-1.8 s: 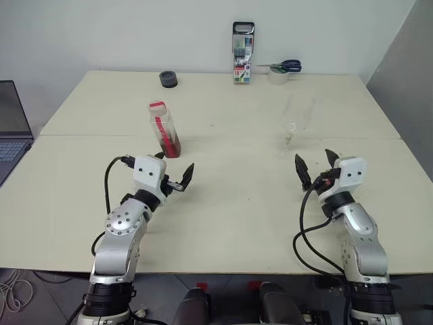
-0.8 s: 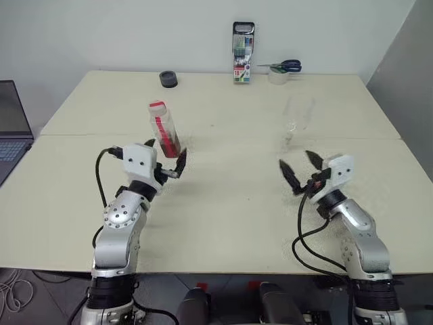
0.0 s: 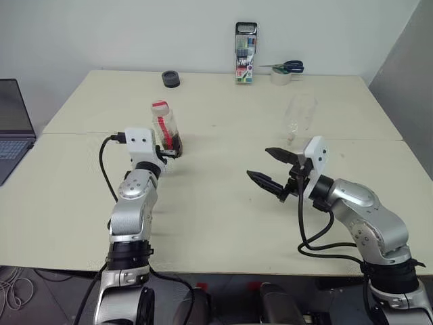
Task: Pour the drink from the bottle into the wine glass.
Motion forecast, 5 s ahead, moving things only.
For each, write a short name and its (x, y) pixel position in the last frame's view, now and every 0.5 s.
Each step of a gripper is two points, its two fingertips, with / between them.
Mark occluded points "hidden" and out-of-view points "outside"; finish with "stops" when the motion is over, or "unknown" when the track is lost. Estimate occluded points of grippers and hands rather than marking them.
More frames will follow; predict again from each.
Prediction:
clear drink bottle with red stripe: (166, 131) (166, 131) (166, 131) (167, 130) (180, 134) (213, 148) (235, 163) (249, 173) (250, 176) stops
white bottle cap with red stripe: (158, 108) (158, 108) (158, 108) (160, 107) (174, 111) (207, 125) (233, 140) (249, 151) (251, 156) (254, 161) (255, 157)
left gripper: (148, 132)/(178, 134) (150, 124)/(181, 126) (151, 118)/(180, 120) (154, 118)/(179, 119) (171, 122)/(190, 125) (210, 133)/(225, 142) (239, 149)/(247, 163) (257, 160)/(261, 177) (259, 163)/(263, 181) (260, 167)/(265, 185) (262, 164)/(266, 181)
right gripper: (246, 171)/(265, 149) (240, 168)/(258, 144) (236, 168)/(253, 142) (237, 168)/(254, 143) (242, 167)/(259, 142) (252, 168)/(271, 142) (241, 162)/(261, 137) (236, 161)/(253, 137) (240, 166)/(249, 145) (244, 171)/(246, 151) (241, 162)/(250, 144)

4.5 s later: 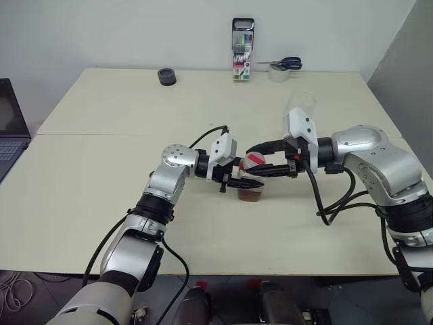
white bottle cap with red stripe: (254, 161) (255, 157) stops
right gripper: (244, 171)/(246, 151) (241, 162)/(250, 144) (238, 154)/(254, 137) (238, 153)/(251, 139) (240, 163)/(243, 146) (239, 159)/(251, 137) (238, 156)/(258, 128) (234, 158)/(255, 131) (237, 158)/(257, 132) (243, 159)/(263, 134) (242, 158)/(261, 137)

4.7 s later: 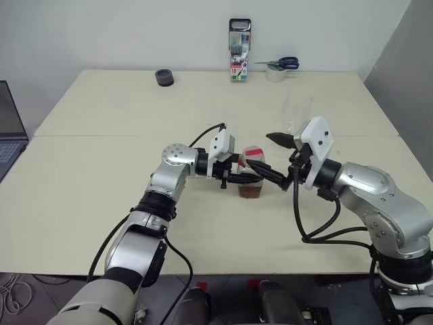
right gripper: (246, 160)/(266, 135) (240, 157)/(258, 138) (235, 154)/(251, 141) (234, 162)/(242, 147) (233, 167)/(243, 142) (235, 163)/(252, 135) (239, 162)/(257, 135) (235, 161)/(254, 134) (236, 157)/(258, 131) (241, 160)/(263, 134) (242, 162)/(263, 136)

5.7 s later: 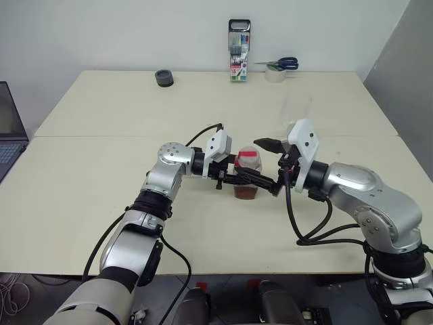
clear drink bottle with red stripe: (247, 175) (247, 174) (244, 173) (224, 162) (180, 137) (142, 133) (133, 132) stops
white bottle cap with red stripe: (248, 156) (248, 155) (259, 163) (299, 191) (302, 198) hidden hidden hidden (300, 198) hidden (300, 198)
left gripper: (255, 162)/(260, 180) (255, 162)/(260, 180) (253, 161)/(258, 178) (229, 149)/(237, 163) (174, 124)/(192, 131) (132, 121)/(152, 122) (116, 124)/(146, 125) (123, 139)/(154, 142) (134, 158)/(164, 164) (173, 164)/(197, 180) (194, 156)/(211, 178)
right gripper: (233, 168)/(253, 142) (237, 159)/(247, 144) (246, 167)/(257, 151) (281, 191)/(299, 181) (267, 197)/(288, 178) (213, 174)/(232, 152) (201, 171)/(219, 148) (206, 177)/(225, 154) (230, 183)/(252, 167) (269, 158)/(299, 153) (271, 141)/(300, 137)

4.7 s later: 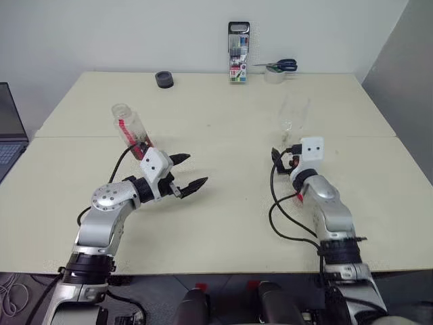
clear wine glass: (292, 123) (292, 123) (291, 121) (238, 136) (215, 142) (213, 142) (213, 142) (218, 142) (222, 142) stops
left gripper: (191, 156)/(208, 177) (197, 156)/(213, 179) (195, 154)/(211, 177) (178, 154)/(198, 175) (170, 146)/(191, 167) (169, 134)/(192, 156) (169, 126)/(194, 146) (147, 150)/(175, 162) (127, 155)/(157, 160) (123, 147)/(153, 149) (122, 138)/(152, 139)
right gripper: (273, 147)/(302, 144) (269, 137)/(299, 133) (278, 137)/(288, 134) (231, 153)/(239, 149) (206, 165)/(221, 154) (205, 168)/(224, 153) (220, 172)/(238, 156) (236, 196)/(249, 170) (234, 194)/(247, 166) (231, 191)/(245, 163) (230, 189)/(244, 161)

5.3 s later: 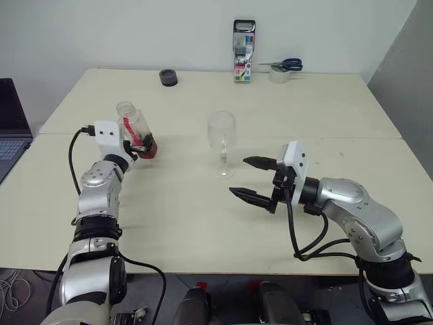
clear drink bottle with red stripe: (137, 131) (143, 129) (167, 121) (191, 101) (194, 99) (194, 94) (194, 91) (194, 87) (191, 83) (189, 81) (187, 79)
left gripper: (122, 132)/(152, 133) (132, 130)/(152, 131) (158, 119)/(176, 125) (186, 92)/(199, 107) (196, 88)/(197, 108) (196, 83)/(194, 103) (195, 78)/(193, 99) (195, 73)/(191, 94) (192, 69)/(188, 91) (191, 67)/(186, 88) (189, 66)/(185, 87)
right gripper: (229, 188)/(243, 160) (228, 183)/(243, 155) (234, 168)/(253, 140) (241, 155)/(262, 130) (244, 154)/(264, 129) (245, 154)/(265, 130) (244, 156)/(264, 131) (244, 158)/(264, 131) stops

